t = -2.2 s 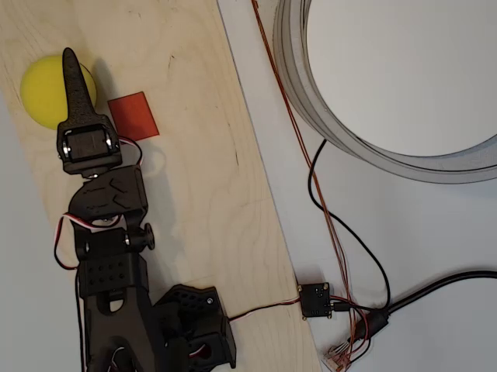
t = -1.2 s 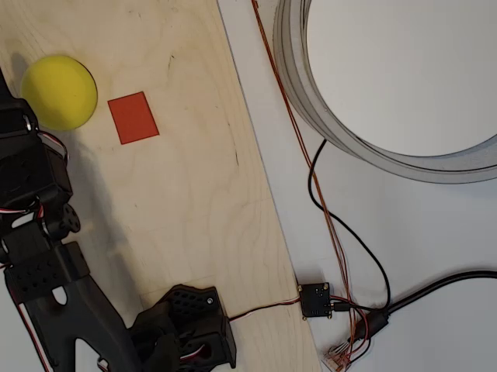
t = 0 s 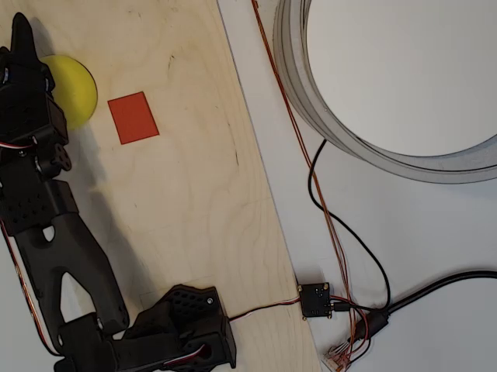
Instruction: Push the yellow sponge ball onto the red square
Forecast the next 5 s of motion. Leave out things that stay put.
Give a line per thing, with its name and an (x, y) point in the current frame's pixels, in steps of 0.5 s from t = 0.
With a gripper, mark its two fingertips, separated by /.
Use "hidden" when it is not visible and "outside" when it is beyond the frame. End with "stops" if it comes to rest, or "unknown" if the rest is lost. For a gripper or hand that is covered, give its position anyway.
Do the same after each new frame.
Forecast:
yellow sponge ball: (59, 92) (59, 92) (61, 93) (71, 97) (91, 99) (118, 101) (128, 106) (131, 108) (137, 112) (129, 112) (129, 112)
gripper: outside/(11, 17) (13, 75)/(25, 50) (18, 80)/(29, 56) (44, 88)/(55, 65) (74, 90)/(85, 66) (96, 91)/(108, 68) (107, 99)/(120, 78) (100, 101)/(114, 80) (102, 103)/(115, 81) (98, 93)/(111, 70) (94, 63)/(106, 39)

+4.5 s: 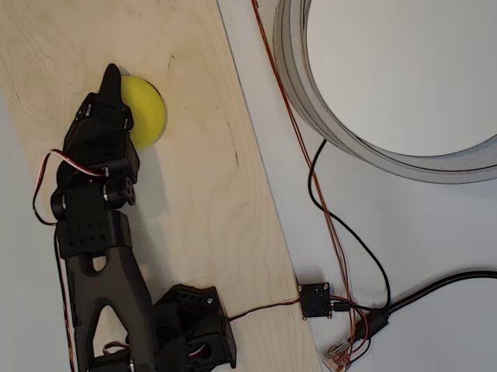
gripper: (98, 93)/(111, 70) (94, 63)/(106, 39) (109, 53)/(120, 29) (115, 57)/(128, 33) (116, 63)/(128, 41) (115, 67)/(127, 46) (115, 67)/(127, 45) (91, 24)/outside outside (1, 20)/outside (21, 27)/(10, 23)

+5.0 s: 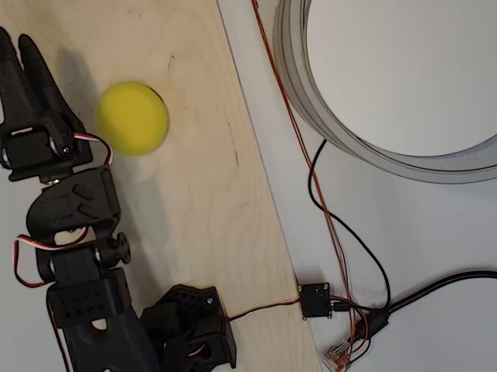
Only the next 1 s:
gripper: (21, 27)/(10, 23) (13, 34)/(10, 33) (11, 40)/outside

